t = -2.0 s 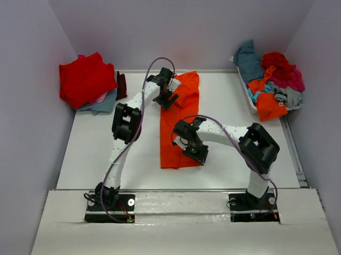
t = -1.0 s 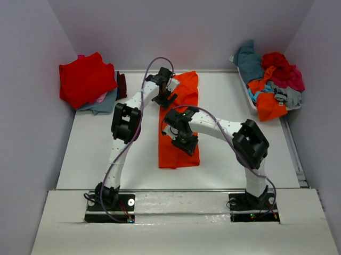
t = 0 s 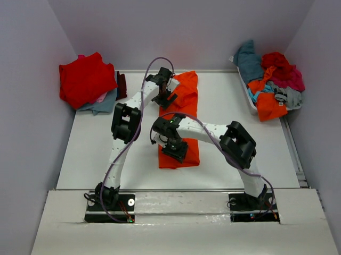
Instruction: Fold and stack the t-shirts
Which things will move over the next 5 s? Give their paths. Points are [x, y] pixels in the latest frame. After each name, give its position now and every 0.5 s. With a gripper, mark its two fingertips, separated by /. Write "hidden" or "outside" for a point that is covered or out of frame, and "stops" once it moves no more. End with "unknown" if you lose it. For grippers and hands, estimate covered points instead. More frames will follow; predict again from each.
robot's left gripper: [153, 102]/[164, 110] [152, 102]/[163, 110] [152, 102]/[162, 110] [152, 102]/[162, 110] [152, 102]/[162, 110] [152, 102]/[162, 110] [149, 102]/[160, 110] [149, 102]/[160, 111] [149, 102]/[159, 111] [147, 102]/[158, 110] [152, 87]/[163, 97]
robot's right gripper: [182, 163]/[183, 159] [180, 164]/[182, 159] [180, 162]/[182, 158] [181, 161]/[182, 158] [181, 160]/[182, 159] [182, 160]/[182, 160] [187, 164]/[187, 164] [191, 167]/[191, 167] [186, 165]/[190, 154] [186, 122]/[195, 113] [184, 114]/[193, 106]

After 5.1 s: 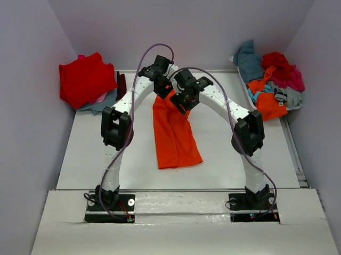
robot's left gripper: [151, 85]/[163, 96] [146, 97]/[158, 108] [157, 120]/[164, 133] [161, 127]/[167, 140] [164, 130]/[169, 143] [170, 136]/[174, 150] [175, 150]/[177, 163] [178, 149]/[181, 163] [162, 140]/[170, 151] [158, 147]/[166, 155] [157, 150]/[165, 155]
robot's right gripper: [184, 113]/[193, 105] [191, 101]/[202, 96] [195, 100]/[205, 97] [197, 91]/[207, 89] [194, 95]/[204, 93] [194, 99]/[204, 97] [193, 99]/[203, 97] [196, 103]/[207, 100] [203, 124]/[213, 122] [198, 132]/[206, 131] [196, 145]/[202, 145]

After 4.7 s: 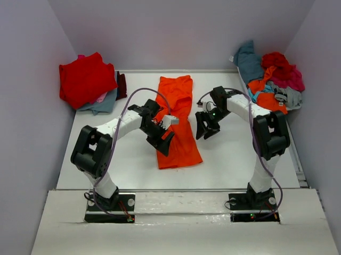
robot's left gripper: [160, 148]/[168, 155] [158, 152]/[165, 157] [153, 152]/[160, 154] [154, 156]/[159, 156] [156, 163]/[160, 160] [156, 162]/[161, 160] [158, 162]/[162, 160] [161, 163]/[165, 160] [161, 163]/[165, 161] [162, 163]/[163, 163] [161, 162]/[161, 162]
robot's right gripper: [197, 139]/[204, 139] [195, 145]/[201, 145] [194, 146]/[200, 147] [194, 148]/[199, 150] [194, 150]/[199, 151] [197, 152]/[202, 154] [196, 152]/[200, 156] [194, 151]/[197, 154] [192, 154]/[195, 156] [194, 156]/[194, 156] [195, 155]/[195, 155]

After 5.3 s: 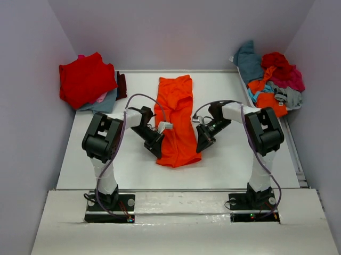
orange t-shirt: [176, 123] [178, 125] [178, 124] [177, 114] [176, 109] [176, 105] [175, 103] stops
robot's left gripper: [161, 158]/[161, 158] [166, 160]/[166, 160] [165, 156]/[165, 156] [167, 136]/[167, 136] [166, 124]/[166, 124] [164, 115]/[164, 115] [160, 112]/[160, 112] [155, 109]/[155, 109] [157, 106]/[166, 111] [149, 104]/[159, 110] [148, 117]/[157, 123]
robot's right gripper: [197, 152]/[197, 152] [196, 155]/[196, 155] [196, 153]/[196, 153] [192, 137]/[192, 137] [191, 130]/[191, 130] [190, 118]/[190, 118] [189, 116]/[189, 116] [190, 113]/[191, 113] [187, 114]/[198, 111] [191, 111]/[201, 107] [194, 117]/[197, 116]

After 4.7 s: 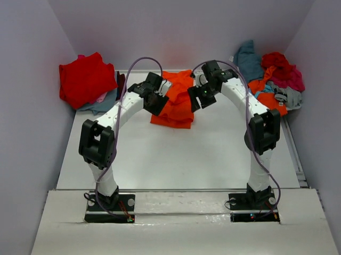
robot's left gripper: [147, 107]/[157, 114] [149, 121]/[158, 127] [152, 116]/[161, 122] [155, 108]/[163, 114] [153, 98]/[162, 104] [152, 87]/[161, 93] [150, 88]/[160, 94] [150, 102]/[160, 109] [154, 105]/[162, 111] [155, 93]/[164, 100] [152, 93]/[160, 99]
robot's right gripper: [192, 112]/[201, 108] [194, 120]/[195, 120] [192, 124]/[193, 124] [189, 118]/[191, 117] [192, 110]/[195, 108] [192, 98]/[196, 96] [192, 96]/[196, 93] [189, 114]/[193, 112] [189, 119]/[192, 118] [189, 106]/[193, 103] [190, 98]/[194, 95]

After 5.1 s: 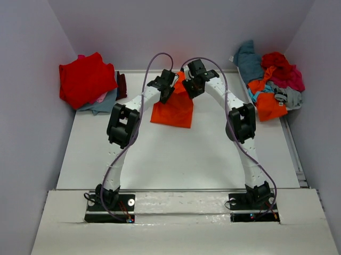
orange t-shirt: [174, 100] [174, 100] [174, 100] [172, 103] [171, 105] [169, 109] [167, 116] [166, 118] [164, 114] stops
robot's left gripper: [151, 93]/[160, 99] [148, 88]/[158, 94] [154, 102]/[163, 109] [156, 110]/[165, 117] [151, 115]/[160, 121] [144, 126]/[151, 134] [151, 132]/[157, 142] [157, 111]/[164, 120] [155, 113]/[163, 119] [152, 108]/[160, 115] [145, 100]/[155, 107]
robot's right gripper: [190, 98]/[195, 95] [187, 101]/[192, 98] [182, 108]/[186, 106] [183, 119]/[187, 118] [183, 120]/[187, 119] [189, 132]/[193, 130] [193, 129]/[197, 127] [189, 123]/[194, 121] stops

